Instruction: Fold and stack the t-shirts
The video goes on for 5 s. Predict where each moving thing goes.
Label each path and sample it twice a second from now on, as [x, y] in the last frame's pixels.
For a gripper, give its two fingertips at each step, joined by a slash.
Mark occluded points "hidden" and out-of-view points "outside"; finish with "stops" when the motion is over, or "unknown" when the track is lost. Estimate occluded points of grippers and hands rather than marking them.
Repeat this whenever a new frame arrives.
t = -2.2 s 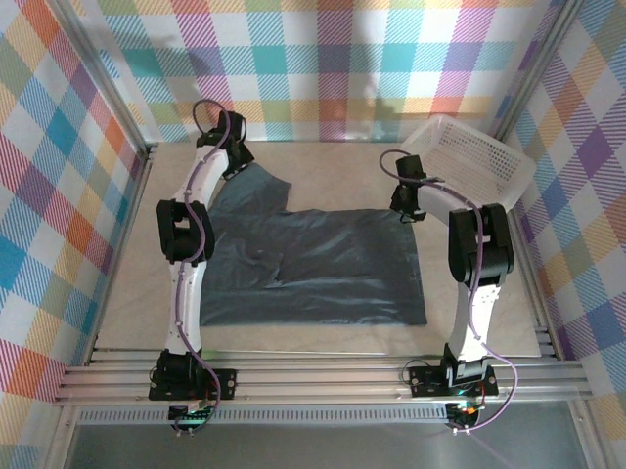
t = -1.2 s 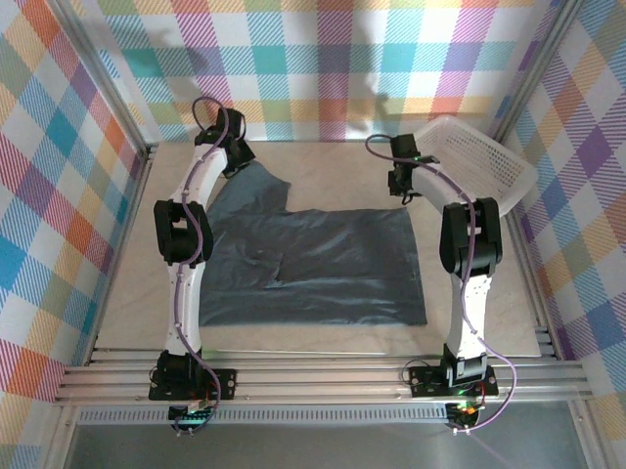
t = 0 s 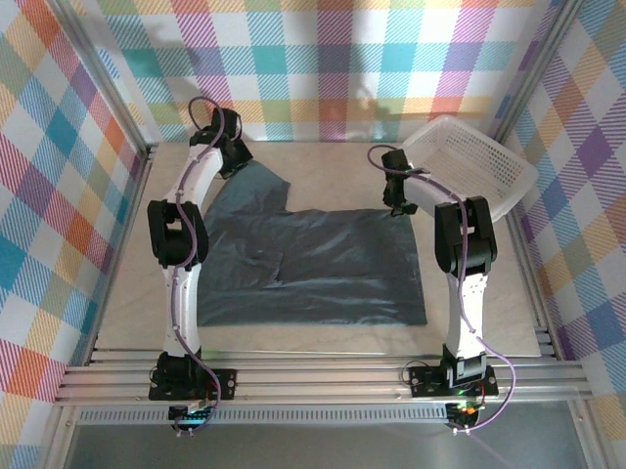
dark gray t-shirt: [301, 258] [299, 257] [299, 257] [299, 259] [300, 267] [300, 280] [299, 283] stops
robot's left gripper: [239, 165]/[239, 165] [236, 156]/[236, 156] [234, 156]/[234, 156] [225, 160]/[225, 160] [203, 207]/[203, 207] [186, 263]/[186, 263] [186, 287]/[186, 287] [188, 290]/[188, 290] [188, 290]/[188, 290] [190, 289]/[190, 289] [204, 300]/[204, 300]
robot's right gripper: [398, 201]/[408, 206] [401, 204]/[407, 206] [407, 211]/[407, 211] [405, 202]/[405, 202] [409, 212]/[409, 212] [417, 249]/[417, 249] [419, 260]/[419, 260] [420, 267]/[420, 267] [423, 271]/[432, 276] [400, 263]/[408, 267] [401, 266]/[408, 269]

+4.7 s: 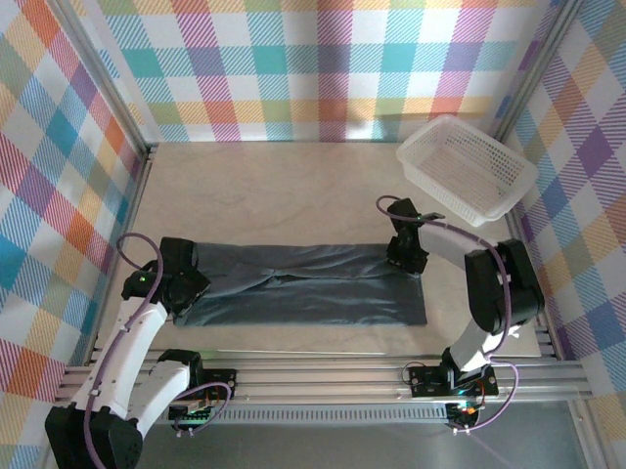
dark gray t-shirt: [299, 284] [299, 285] [299, 285] [299, 285] [295, 273] [293, 266] [292, 263] stops
robot's left gripper: [196, 292]/[196, 292] [211, 307]/[211, 307] [211, 310]/[224, 302] [186, 253]/[197, 240] [200, 248]/[203, 245] [190, 233]/[198, 223] [228, 245]/[241, 237] [230, 247]/[244, 242] [233, 244]/[239, 242] [236, 246]/[236, 246] [249, 250]/[249, 249]
robot's right gripper: [397, 264]/[404, 267] [402, 266]/[410, 268] [402, 260]/[411, 263] [394, 250]/[403, 254] [385, 248]/[393, 252] [378, 223]/[391, 227] [358, 231]/[373, 234] stops

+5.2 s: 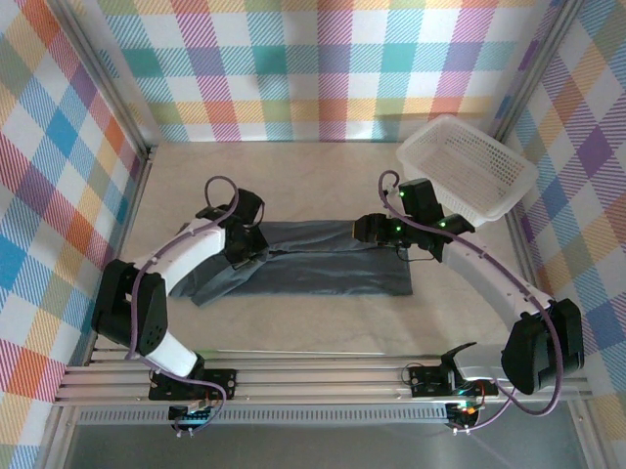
dark gray t-shirt: [291, 260] [291, 260] [292, 260] [292, 260] [292, 260] [292, 260] [292, 260] [292, 260] [292, 260] [296, 258] [306, 253]
robot's left gripper: [256, 257]/[256, 257] [277, 279]/[277, 279] [254, 270]/[262, 264] [192, 283]/[200, 275] [197, 293]/[203, 285] [201, 294]/[205, 290] [201, 290]/[202, 290] [196, 276]/[197, 276] [187, 283]/[197, 275] [215, 290]/[224, 281] [222, 257]/[228, 252]
robot's right gripper: [354, 232]/[369, 234] [354, 232]/[369, 235] [353, 234]/[367, 237] [351, 236]/[365, 239] [350, 236]/[364, 239] [350, 236]/[364, 239] [350, 236]/[364, 239] [350, 236]/[363, 239] [350, 236]/[364, 239] [367, 242]/[382, 245] [371, 267]/[386, 268]

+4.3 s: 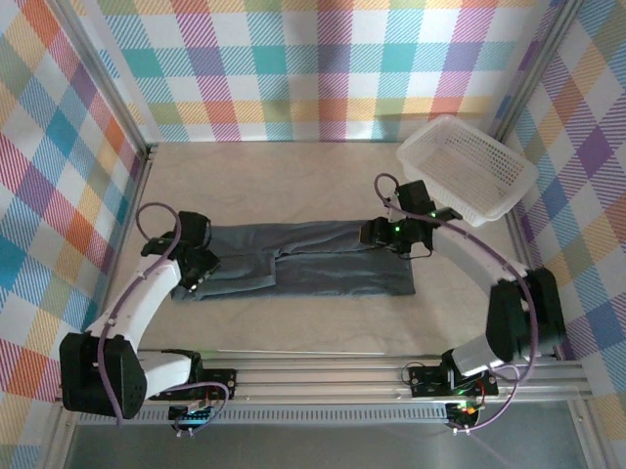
dark gray t-shirt: [292, 260] [302, 255] [311, 249] [321, 244] [322, 245] [320, 245] [318, 245] [311, 248] [304, 244] [304, 230] [304, 218]
robot's left gripper: [199, 280]/[209, 270] [220, 281]/[227, 273] [246, 207]/[252, 203] [287, 182]/[297, 175] [259, 221]/[273, 212] [281, 333]/[296, 325] [299, 330]/[303, 328] [275, 332]/[275, 331] [267, 335]/[268, 335] [270, 271]/[270, 271] [274, 225]/[279, 218]
robot's right gripper: [362, 239]/[377, 243] [374, 252]/[389, 254] [355, 307]/[370, 308] [292, 305]/[306, 309] [344, 272]/[361, 279] [365, 312]/[383, 318] [364, 321]/[375, 325] [352, 326]/[352, 327] [346, 328]/[346, 328] [342, 265]/[342, 265] [333, 216]/[340, 221]

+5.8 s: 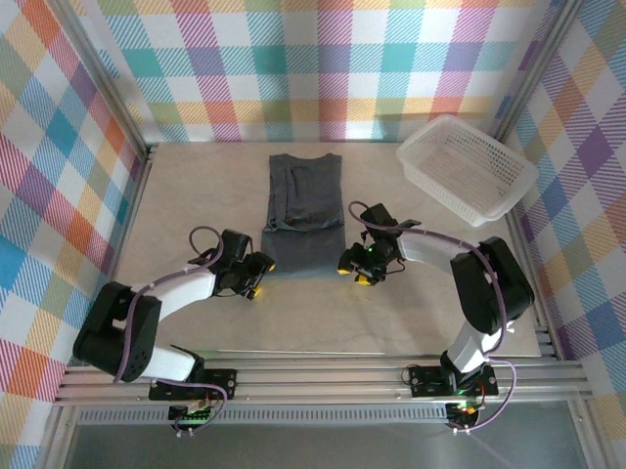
dark gray t-shirt: [304, 218] [304, 218] [305, 211] [304, 201] [300, 228] [301, 258] [302, 248] [305, 232] [307, 219] [306, 218] [288, 207]
robot's left gripper: [261, 285]/[272, 268] [262, 286]/[267, 276] [271, 256]/[271, 256] [263, 232]/[263, 232] [258, 267]/[258, 267] [255, 322]/[255, 322] [264, 270]/[264, 270] [265, 198]/[266, 198] [260, 209]/[273, 193] [323, 261]/[333, 239] [306, 230]/[306, 230]
robot's right gripper: [342, 271]/[356, 279] [336, 267]/[345, 273] [337, 261]/[337, 261] [340, 233]/[340, 233] [343, 253]/[343, 253] [342, 312]/[342, 312] [340, 265]/[340, 265] [337, 190]/[337, 190] [344, 179]/[356, 188] [364, 229]/[376, 238] [368, 235]/[378, 243]

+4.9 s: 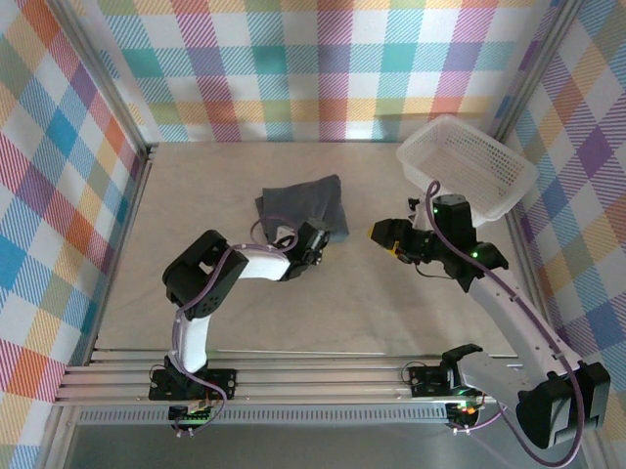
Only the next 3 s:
dark gray t-shirt: [302, 212] [234, 186] [196, 166] [195, 170] [193, 174] stops
robot's left gripper: [316, 238]/[317, 233] [226, 205]/[226, 204] [211, 188]/[211, 187] [199, 196]/[200, 195] [192, 189]/[213, 162] [178, 262]/[212, 249] [182, 244]/[214, 234]
robot's right gripper: [369, 234]/[379, 241] [365, 237]/[375, 245] [358, 228]/[368, 236] [354, 224]/[363, 231] [376, 202]/[401, 209] [423, 250]/[459, 256] [421, 232]/[454, 236]

